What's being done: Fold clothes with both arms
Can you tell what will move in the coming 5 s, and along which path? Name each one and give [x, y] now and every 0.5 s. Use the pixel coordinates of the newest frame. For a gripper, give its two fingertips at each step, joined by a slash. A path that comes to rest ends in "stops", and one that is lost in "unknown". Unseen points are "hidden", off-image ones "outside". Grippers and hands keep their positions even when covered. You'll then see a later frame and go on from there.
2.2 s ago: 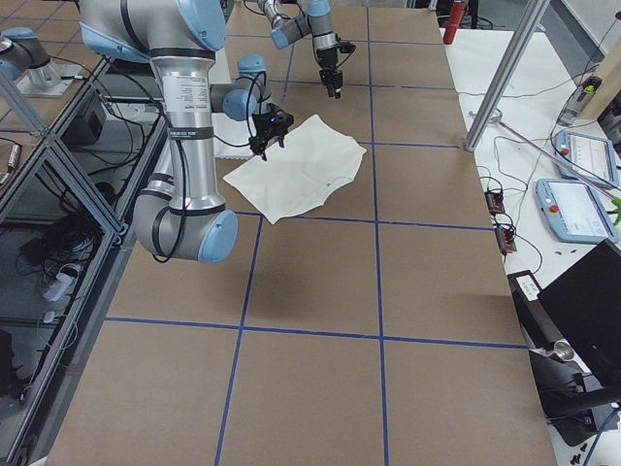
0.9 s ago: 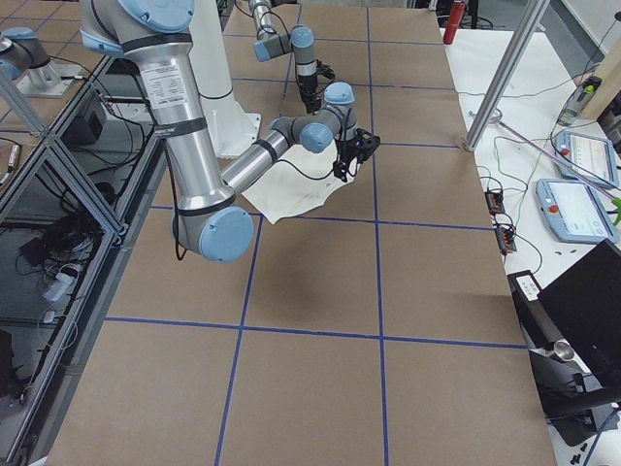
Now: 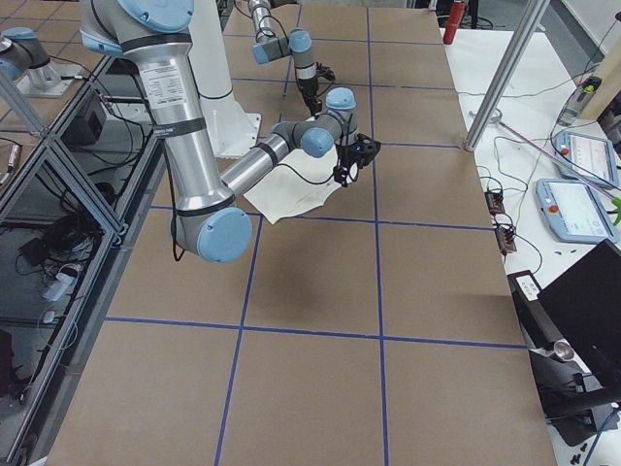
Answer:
cream cloth garment: [299, 168] [301, 164] [332, 150] [364, 137] stops
robot's left gripper: [314, 118]/[318, 121] [324, 115]/[324, 115] [369, 98]/[370, 98] [414, 100]/[414, 100] [416, 98]/[420, 99] [407, 94]/[411, 95] stops
robot's right gripper: [359, 169]/[345, 186] [359, 171]/[345, 188] [360, 166]/[347, 183] [359, 154]/[346, 173] [343, 138]/[329, 156] [320, 137]/[307, 153] [317, 135]/[305, 150] [318, 141]/[306, 155] [316, 144]/[305, 156] stops

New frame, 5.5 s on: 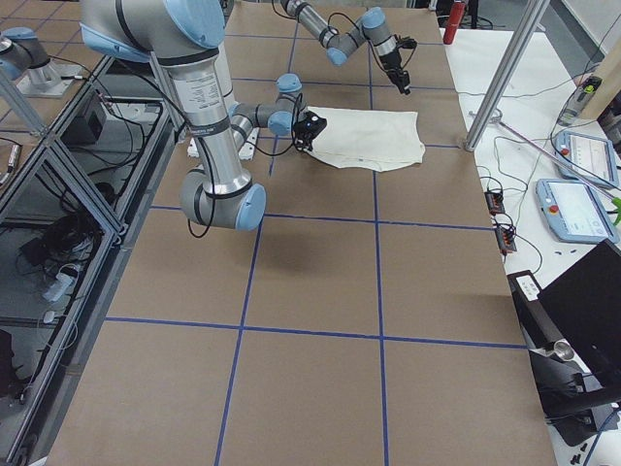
robot's left gripper: [403, 94]/[408, 95] [386, 97]/[391, 98] [343, 102]/[349, 103] [315, 108]/[321, 110] [304, 107]/[310, 111] [298, 110]/[304, 114] [298, 110]/[304, 114] [298, 110]/[304, 114] [299, 112]/[304, 115] [302, 113]/[302, 113] [301, 106]/[301, 106]

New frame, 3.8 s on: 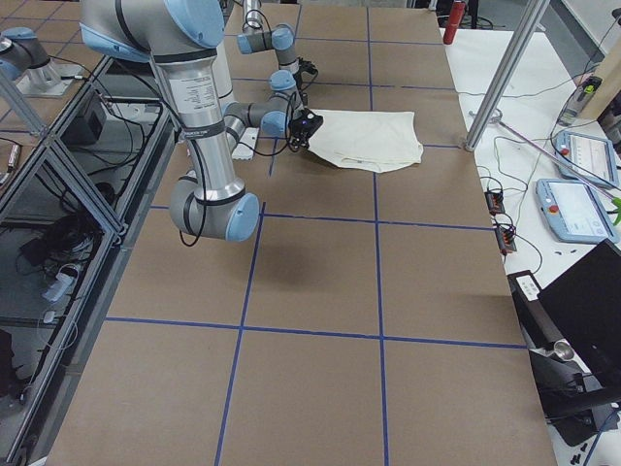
robot's left gripper: [298, 110]/[304, 114] [300, 113]/[303, 115] [302, 111]/[302, 111] [293, 96]/[294, 96] [295, 80]/[295, 80] [326, 87]/[326, 87] [356, 96]/[356, 96] [367, 107]/[367, 107] [378, 102]/[378, 102] [385, 99]/[385, 100] [391, 105]/[392, 105]
robot's right gripper: [307, 148]/[307, 148] [307, 148]/[307, 148] [307, 148]/[307, 148] [297, 142]/[297, 142] [302, 126]/[302, 126] [339, 131]/[339, 132] [365, 138]/[364, 139] [376, 149]/[375, 149] [380, 151]/[379, 151] stops

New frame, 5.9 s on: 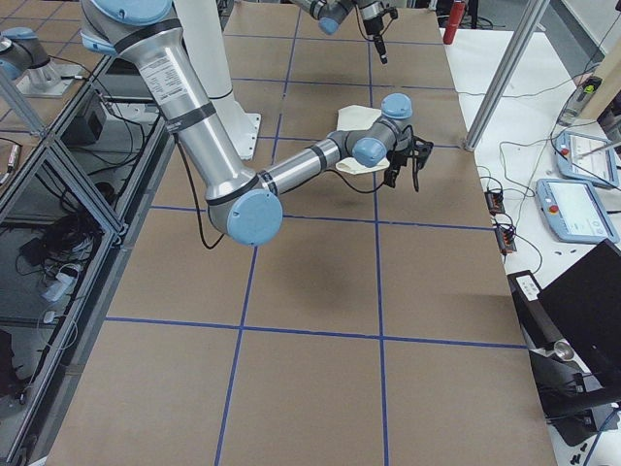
robot's left gripper: [384, 62]/[385, 64] [376, 18]/[373, 23] outside/[359, 3] outside outside outside outside stops
robot's right gripper: [403, 166]/[392, 186] [405, 214]/[403, 239] [381, 240]/[387, 269] [366, 244]/[371, 274] [364, 247]/[369, 276] [357, 247]/[362, 276] [351, 250]/[356, 279] [349, 259]/[352, 288] [346, 263]/[347, 294] stops

